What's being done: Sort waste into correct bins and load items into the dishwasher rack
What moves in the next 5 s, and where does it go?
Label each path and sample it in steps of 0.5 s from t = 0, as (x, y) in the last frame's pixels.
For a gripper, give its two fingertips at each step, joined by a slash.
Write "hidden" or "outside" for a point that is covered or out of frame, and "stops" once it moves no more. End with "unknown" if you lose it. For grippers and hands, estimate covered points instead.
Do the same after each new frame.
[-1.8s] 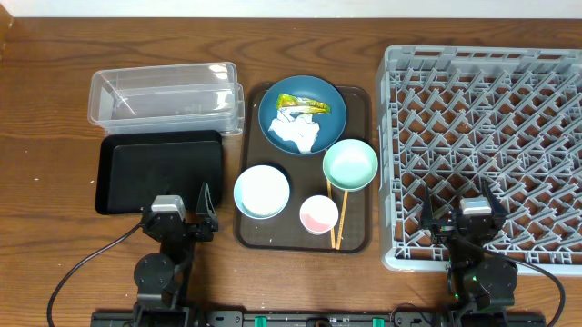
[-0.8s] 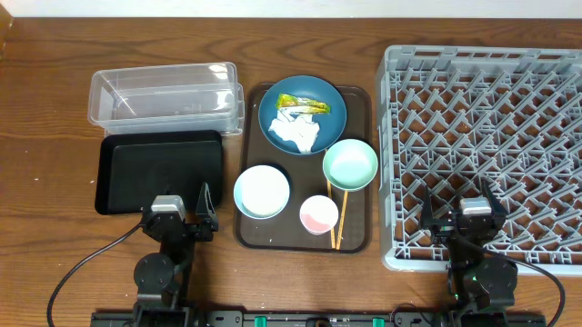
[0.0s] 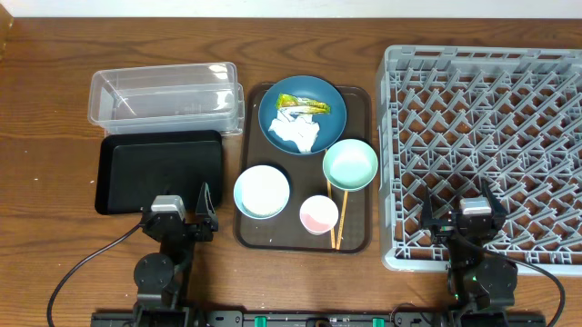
crumpled white napkin: (295, 129) (295, 129) (295, 129) (295, 129) (295, 129) (292, 131) (289, 134) (289, 134) (265, 110) (224, 84) (214, 96)
yellow snack wrapper: (303, 104) (303, 104) (303, 104) (303, 104) (303, 104) (300, 106) (296, 108) (294, 110) stops
robot's left gripper: (171, 186)/(205, 185) (181, 191)/(213, 190) (193, 186)/(225, 183) (189, 186)/(223, 181) (222, 119)/(254, 119) (274, 110)/(301, 115) (272, 126)/(298, 131) (283, 130)/(286, 131) (264, 94)/(266, 94) (186, 76)/(202, 74) (225, 101)/(244, 96)

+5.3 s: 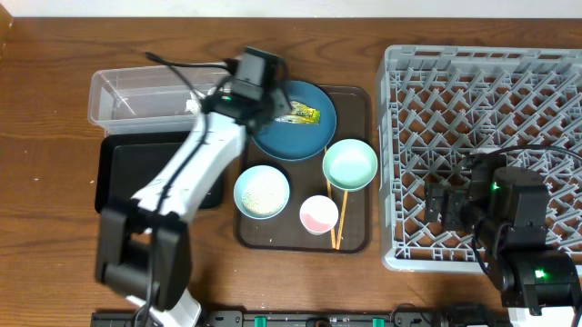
yellow snack wrapper: (292, 112) (292, 112) (294, 113) (293, 122) (255, 114) (217, 107) (184, 101) (181, 106) stops
robot's left gripper: (264, 107)/(286, 97) (280, 119)/(297, 105) (284, 121)/(293, 113) (287, 120)/(288, 120) (279, 103)/(280, 102) (196, 76)/(197, 76) (178, 85)/(194, 77) (227, 153)/(254, 150) (268, 199)/(293, 204) (284, 206)/(308, 212) (300, 216)/(307, 218)

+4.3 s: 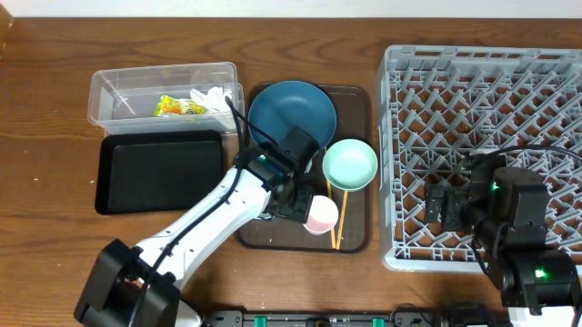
pink cup: (318, 214) (318, 215) (311, 205) (311, 179) (326, 153) (345, 160) (356, 162) (356, 160) (360, 158) (416, 149) (520, 168)
robot's left gripper: (282, 206)/(306, 212) (295, 215)/(311, 219) (303, 216)/(304, 216) (287, 161)/(287, 160) (310, 160)/(310, 159) (328, 163)/(329, 163) (341, 163)/(342, 163) (342, 160)/(342, 160) (320, 165)/(331, 163) (220, 187)/(241, 185) (182, 183)/(213, 178)
robot's right gripper: (426, 187)/(477, 186) (426, 187)/(477, 186) (426, 188)/(477, 187) (426, 178)/(477, 180) (365, 176)/(392, 156) (356, 181)/(369, 152) (357, 181)/(366, 156) (359, 177)/(365, 160) (361, 170)/(370, 159) (406, 164)/(429, 165) (536, 162)/(563, 179)

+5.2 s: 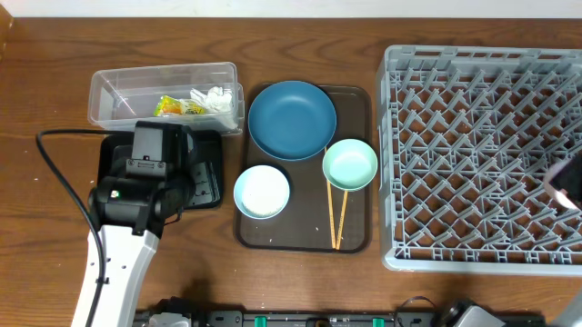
pink cup: (566, 184) (560, 206) (551, 211) (543, 212) (544, 211) hidden (545, 210) stops
robot's right gripper: (561, 181)/outside (558, 198)/(580, 219) (545, 201)/(570, 224) (535, 191)/(562, 219) (492, 150)/(522, 166) (408, 158)/(408, 158) (357, 138)/(363, 136) (354, 150)/(367, 145) (356, 149)/(372, 143) (356, 145)/(375, 137) (362, 153)/(366, 151)

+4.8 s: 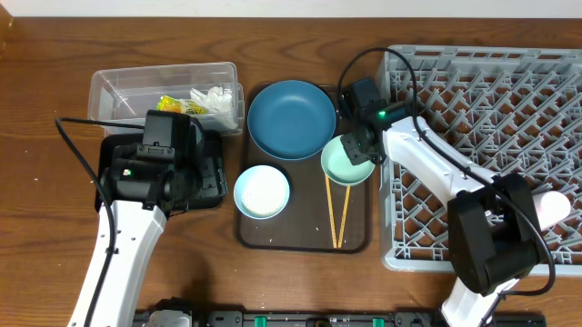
mint green bowl: (348, 161) (341, 165) (354, 134) (496, 95) hidden hidden hidden (564, 120) hidden hidden hidden
robot's left gripper: (190, 182)/(223, 177) (190, 182)/(223, 177) (190, 182)/(223, 177) (190, 182)/(223, 177) (190, 182)/(223, 177) (190, 186)/(222, 180) (190, 183)/(223, 178) (190, 183)/(223, 178) (190, 182)/(223, 176) (227, 181)/(259, 182) (272, 189)/(300, 195)
robot's right gripper: (357, 150)/(369, 144) (364, 156)/(364, 156) (387, 120)/(387, 120) (523, 102)/(523, 102) outside outside outside (549, 132)/(550, 132) (496, 113)/(526, 117) (449, 146)/(475, 152) (448, 146)/(474, 152)

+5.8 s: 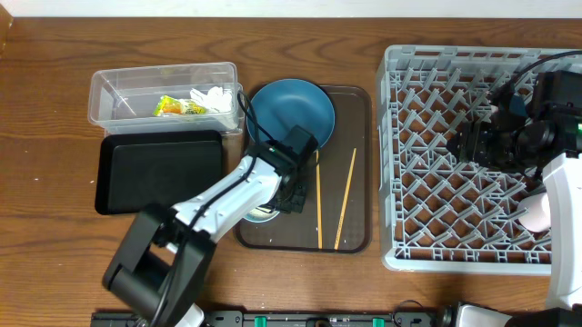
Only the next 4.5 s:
light blue bowl: (258, 195) (226, 183) (195, 171) (194, 160) (185, 151) stops
white rice: (260, 197) (226, 187) (191, 177) (187, 179) (181, 183) stops
robot's left gripper: (286, 203)/(287, 203) (257, 175)/(258, 175) (205, 154)/(206, 154) (202, 145)/(202, 144) (179, 135)/(179, 134) (177, 134)/(177, 134) (177, 134)/(177, 134) (177, 135)/(177, 135) (176, 134)/(176, 133) (192, 142)/(192, 141)

